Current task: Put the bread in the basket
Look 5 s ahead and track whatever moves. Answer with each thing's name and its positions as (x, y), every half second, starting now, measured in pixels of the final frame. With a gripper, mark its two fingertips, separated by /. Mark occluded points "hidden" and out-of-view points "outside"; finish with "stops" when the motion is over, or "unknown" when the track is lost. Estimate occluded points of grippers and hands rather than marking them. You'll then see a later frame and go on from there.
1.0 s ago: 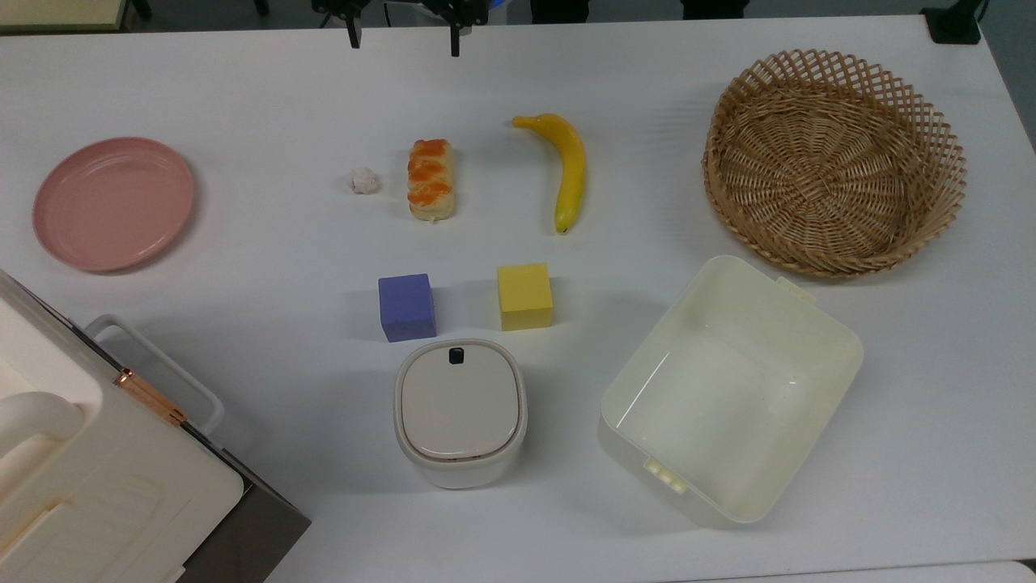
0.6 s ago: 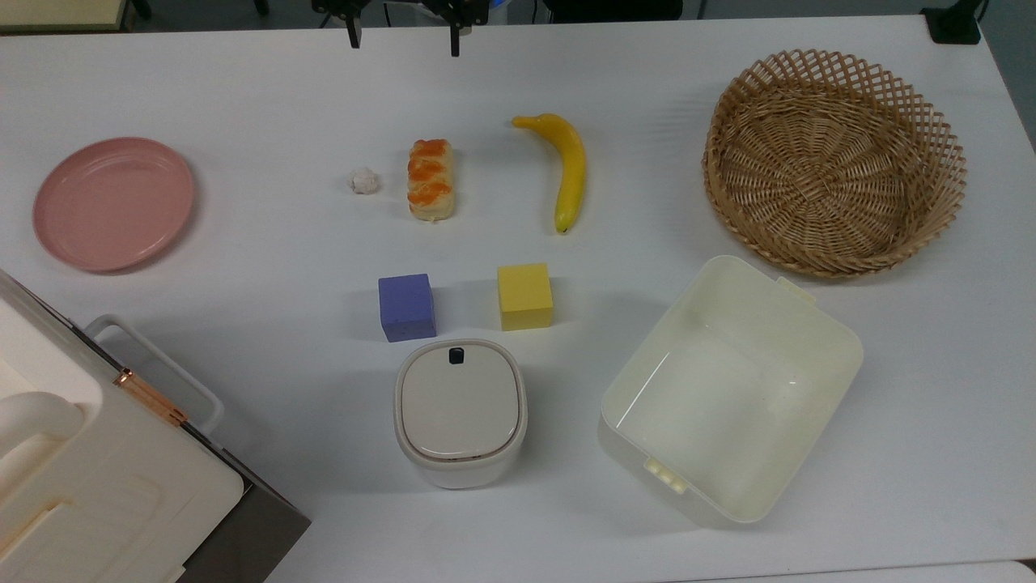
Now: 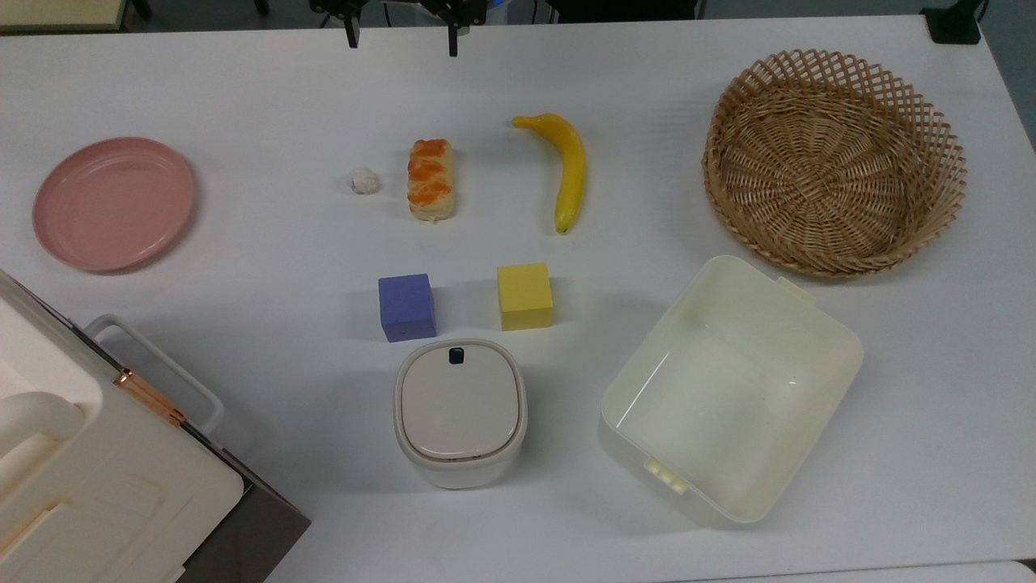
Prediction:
gripper: (358, 42)/(446, 50) (353, 42)/(442, 50) (346, 40)/(434, 50) (345, 40)/(433, 50) (341, 29)/(430, 39) (345, 47)/(429, 55) (351, 104)/(426, 111) (367, 141)/(436, 147) (382, 177)/(448, 181) (394, 182)/(458, 184) (412, 190)/(452, 191)

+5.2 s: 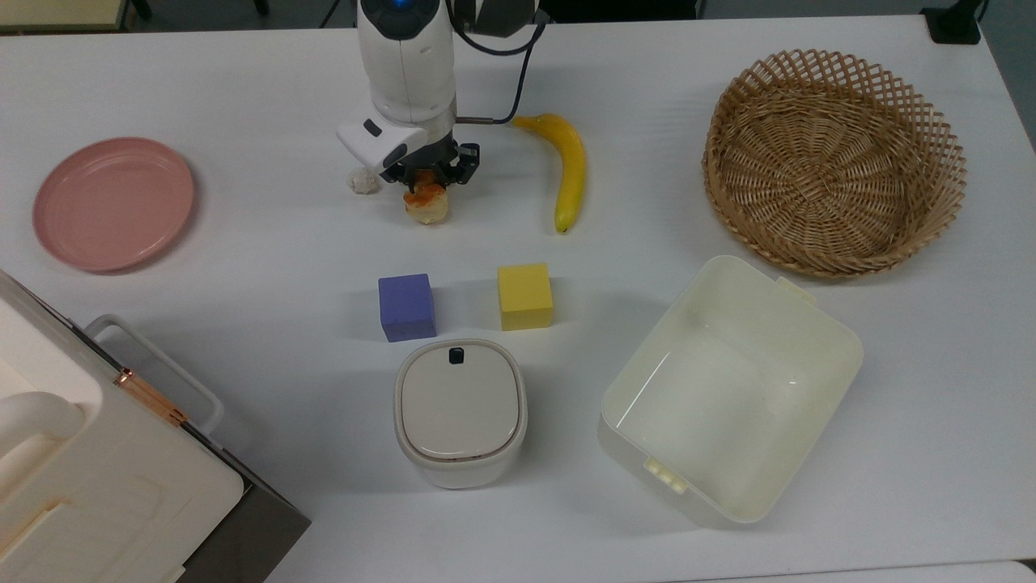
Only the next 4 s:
golden bread roll: (427, 183) (430, 167) (569, 146) (730, 101) (825, 96) (866, 160) (883, 168) stops
gripper: (417, 191)/(443, 192) (406, 179)/(436, 180) (555, 163)/(587, 162) (717, 110)/(750, 107) (805, 110)/(844, 102) (798, 120)/(867, 106) (693, 155)/(769, 142) (464, 137)/(549, 133) (323, 62)/(411, 69)

